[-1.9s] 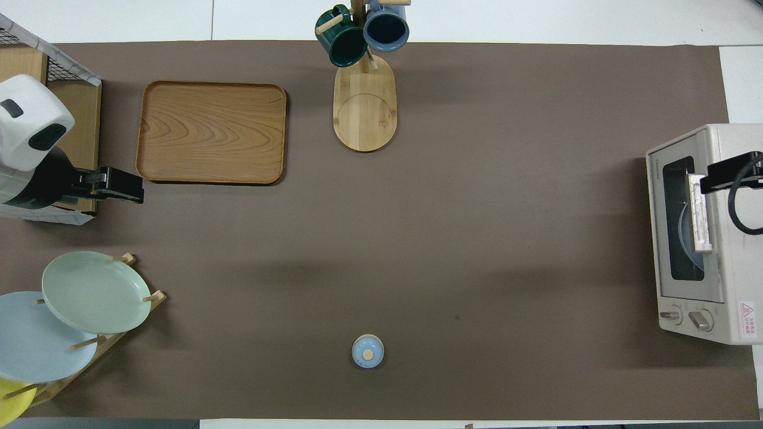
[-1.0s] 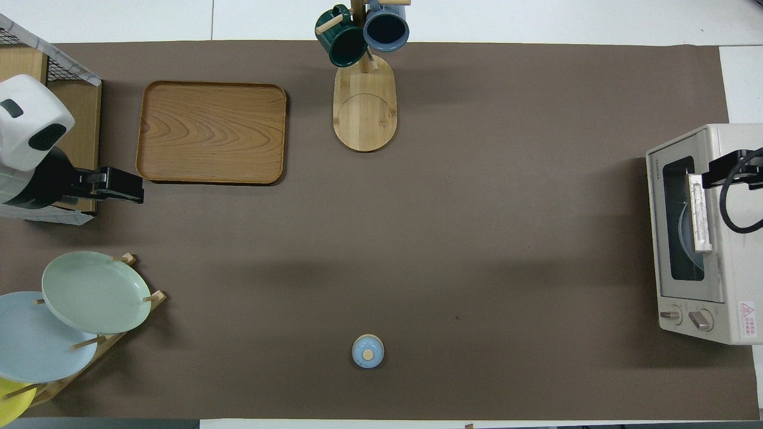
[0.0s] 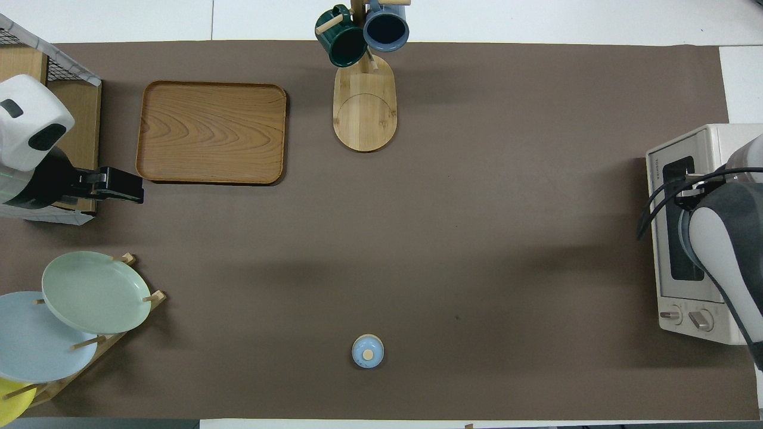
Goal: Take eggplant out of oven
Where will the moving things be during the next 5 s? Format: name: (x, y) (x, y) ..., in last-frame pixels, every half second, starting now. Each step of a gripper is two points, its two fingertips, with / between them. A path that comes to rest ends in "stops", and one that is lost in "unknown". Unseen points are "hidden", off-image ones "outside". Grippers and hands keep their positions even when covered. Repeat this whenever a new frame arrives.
toaster oven door: (685, 217) (685, 217) (661, 218) (632, 221) (620, 223) stops
light blue plate: (719, 230) hidden hidden hidden (699, 232) hidden hidden hidden (676, 222) hidden (415, 226)
robot's right gripper: (695, 211)/(695, 211) (693, 211)/(693, 211) (645, 212)/(645, 212) (584, 215)/(584, 215) (568, 213)/(567, 213) (584, 208)/(570, 206) (643, 228)/(610, 223) (643, 232)/(621, 230) (610, 221)/(609, 222) (492, 219)/(491, 220) (367, 228)/(365, 228)

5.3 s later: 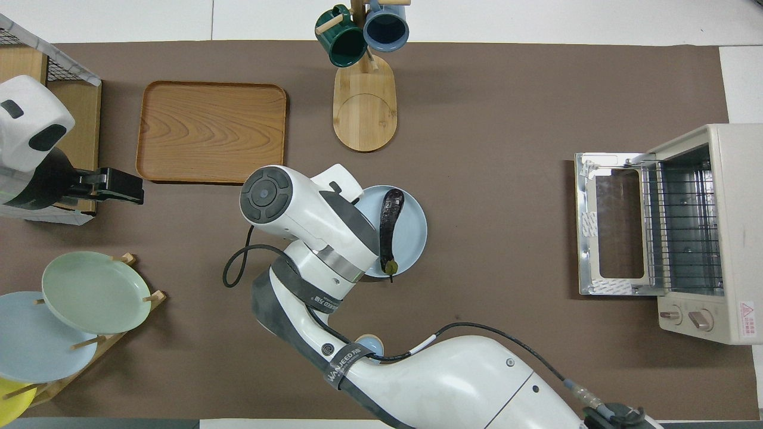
toaster oven door: (619, 223) (619, 223) (619, 223) (619, 223) (619, 223) (621, 222) (641, 220) (671, 217) (685, 217) stops
purple eggplant: (389, 232) (377, 232) (366, 232) (356, 232) (356, 232) (356, 232) (356, 232) (356, 232) (356, 231) (296, 188) (228, 143)
robot's left gripper: (136, 195)/(73, 197) (135, 195)/(73, 197) (135, 195)/(73, 197) (173, 187)/(114, 192) (291, 170)/(242, 180) (367, 202)/(325, 214) (379, 222)/(339, 233) (382, 231)/(346, 241) (366, 234)/(355, 237) (339, 203)/(327, 206) (227, 142)/(214, 144)
robot's right gripper: (340, 230)/(338, 230) (334, 215)/(317, 212) (464, 188)/(454, 188) (536, 220)/(535, 220) (557, 228)/(557, 228) (569, 231)/(569, 231) (577, 229)/(577, 229) (673, 221)/(672, 221) (711, 219)/(701, 220) (762, 193)/(698, 200) (756, 195)/(690, 200)

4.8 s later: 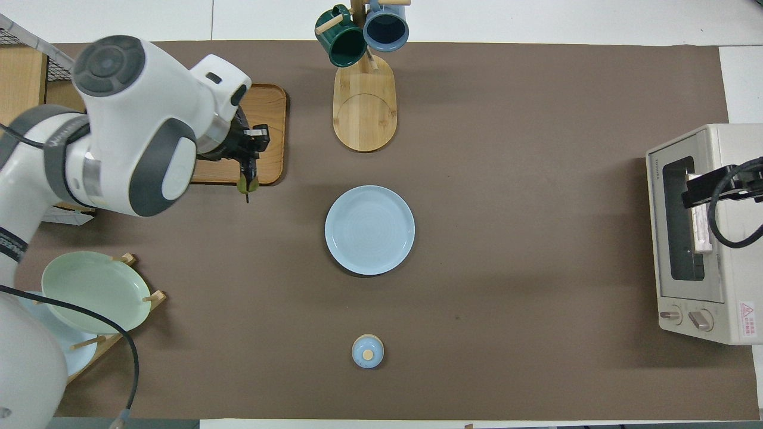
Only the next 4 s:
purple eggplant: (243, 150) (196, 126) (208, 116) (215, 120) stops
robot's left gripper: (258, 153)/(245, 156) (202, 130)/(189, 132) (216, 118)/(205, 120) (221, 118)/(192, 122) (168, 106)/(116, 115) (126, 151)/(65, 161) (136, 199)/(77, 209) (133, 201)/(73, 210) (121, 198)/(58, 207)
robot's right gripper: (757, 195)/(691, 201) (744, 196)/(678, 200) (753, 199)/(685, 199) outside/(709, 198) stops

